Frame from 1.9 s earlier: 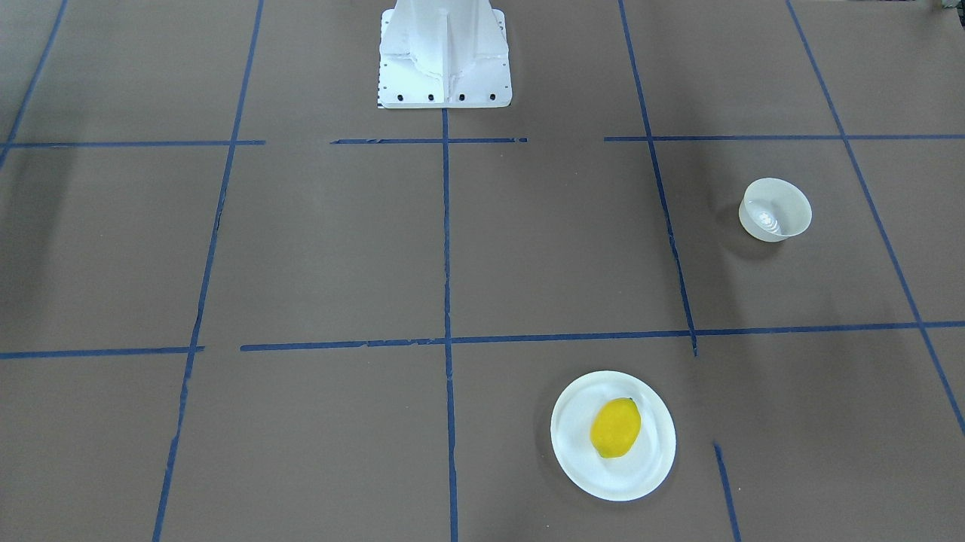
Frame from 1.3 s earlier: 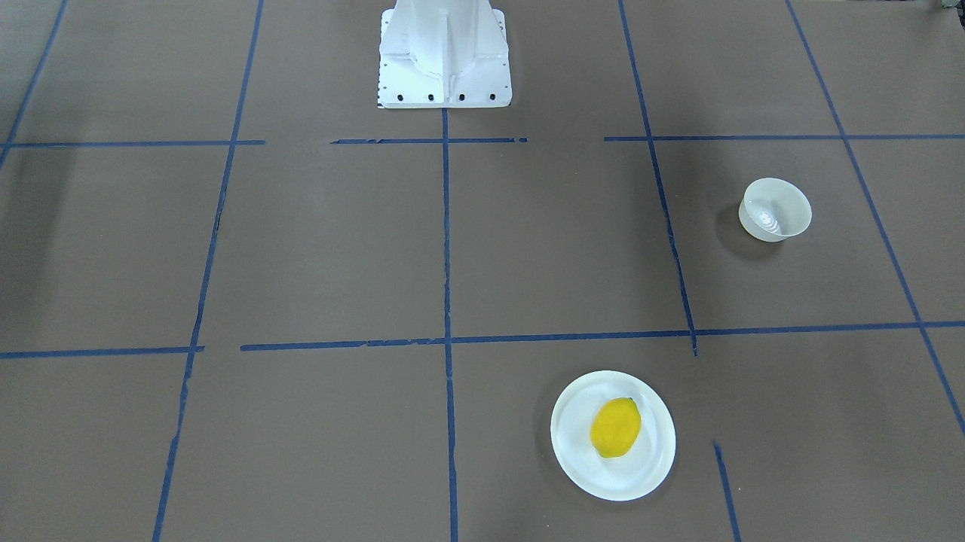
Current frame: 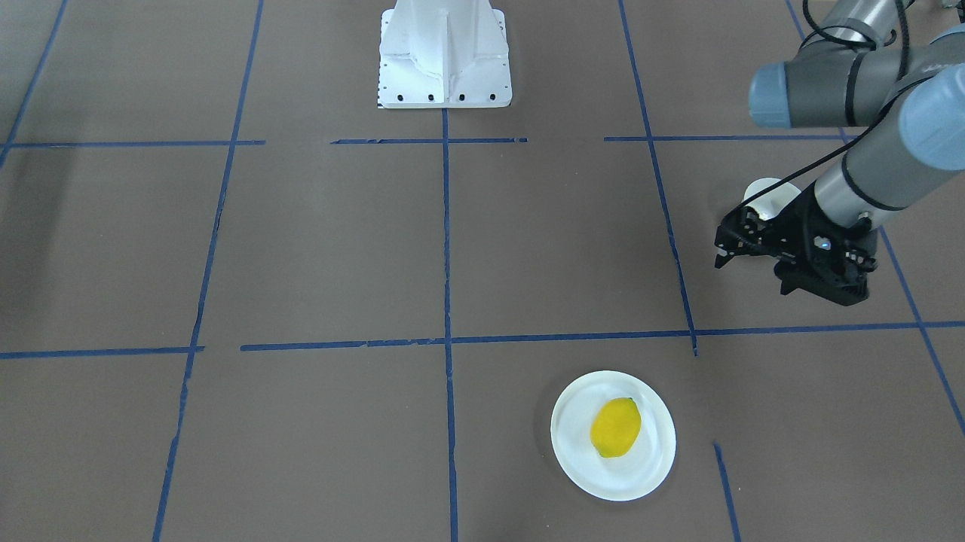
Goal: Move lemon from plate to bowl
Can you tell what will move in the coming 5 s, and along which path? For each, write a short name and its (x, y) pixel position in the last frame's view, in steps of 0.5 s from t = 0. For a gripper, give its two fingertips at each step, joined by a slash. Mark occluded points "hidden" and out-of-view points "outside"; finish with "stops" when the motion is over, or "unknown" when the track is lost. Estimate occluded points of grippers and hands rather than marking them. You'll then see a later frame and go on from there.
yellow lemon: (615, 428) (615, 428) (615, 428) (615, 428) (615, 429) (615, 430) (666, 411) (723, 379) (762, 294) (801, 208) (799, 198)
robot's left gripper: (779, 292)/(719, 267) (700, 365)/(639, 341) (651, 416)/(592, 392) (651, 431)/(593, 409) (643, 439)/(586, 419) (635, 437)/(583, 420) (653, 449)/(611, 437) (738, 378)/(694, 367) (813, 251)/(771, 243) (816, 206)/(779, 203) (800, 199)/(765, 197)

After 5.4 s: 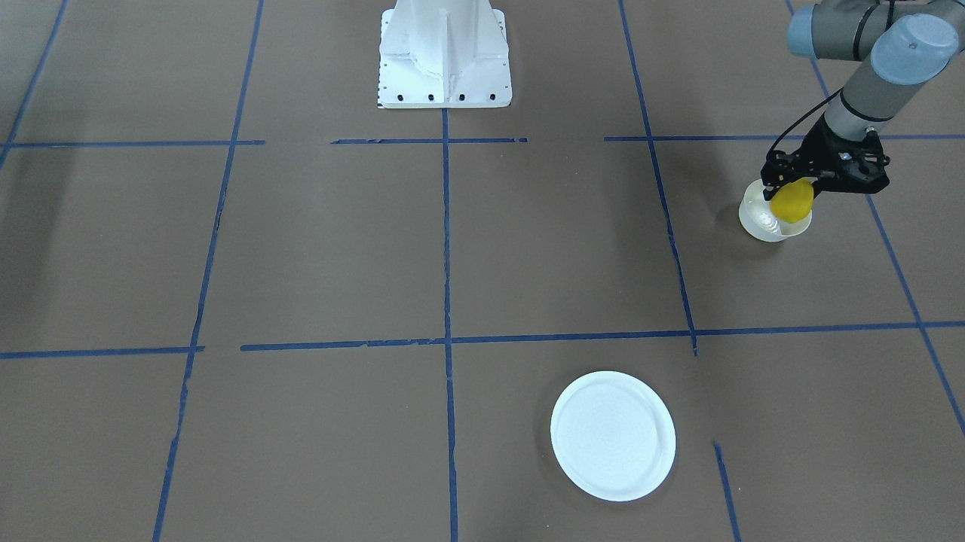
robot's left gripper: (799, 203)/(762, 200) (799, 207)/(749, 200) (873, 220)/(817, 203) outside/(939, 199) outside outside outside outside outside outside outside

